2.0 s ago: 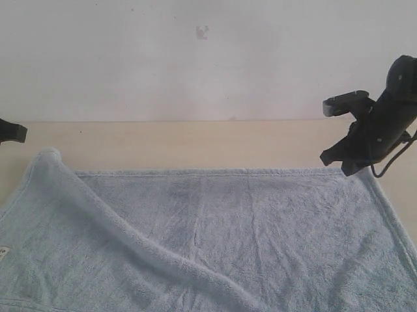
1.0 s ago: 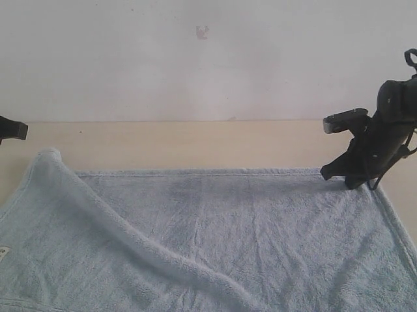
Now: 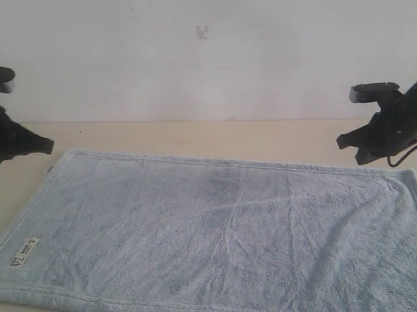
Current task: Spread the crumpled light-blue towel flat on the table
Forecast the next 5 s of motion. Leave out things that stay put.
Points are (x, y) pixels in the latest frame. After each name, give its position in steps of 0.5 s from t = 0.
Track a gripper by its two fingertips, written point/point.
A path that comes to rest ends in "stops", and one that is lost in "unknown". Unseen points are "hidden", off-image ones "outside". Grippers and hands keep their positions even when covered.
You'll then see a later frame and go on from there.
light-blue towel: (220, 233) (220, 233) (220, 233) (220, 233) (220, 233) (220, 233) (210, 243) stops
robot's left gripper: (20, 148)/(23, 149) (77, 153)/(79, 154) (40, 166)/(42, 167) (10, 259)/(13, 260) outside (3, 277)/(5, 278) outside outside outside (35, 181)/(37, 182) (39, 171)/(41, 171)
robot's right gripper: (362, 164)/(362, 164) (304, 150)/(304, 150) (304, 150)/(304, 150) (317, 199)/(317, 199) (341, 213)/(341, 213) (343, 207)/(343, 207) (343, 206)/(343, 206) (345, 198)/(345, 198) (380, 187)/(380, 187) (376, 185)/(376, 185) (375, 185)/(375, 185)

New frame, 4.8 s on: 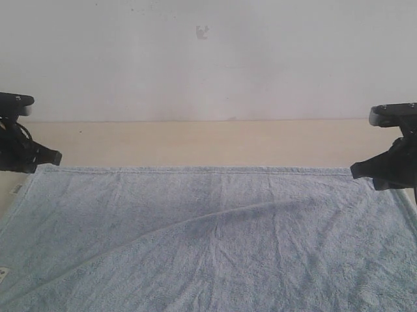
light-blue towel: (208, 244) (206, 243) (201, 242) stops
robot's left gripper: (32, 169)/(34, 169) (46, 178)/(49, 179) (19, 180)/(21, 181) (21, 158)/(23, 158) (23, 159)/(26, 159) (23, 159)/(26, 159) (18, 150)/(20, 150) outside outside outside outside
robot's right gripper: (376, 185)/(376, 185) (371, 184)/(371, 184) (371, 187)/(371, 187) (354, 166)/(354, 166) (354, 175)/(354, 174) (370, 173)/(370, 173) (372, 152)/(373, 152) (389, 124)/(389, 124) (377, 103)/(377, 103) outside outside

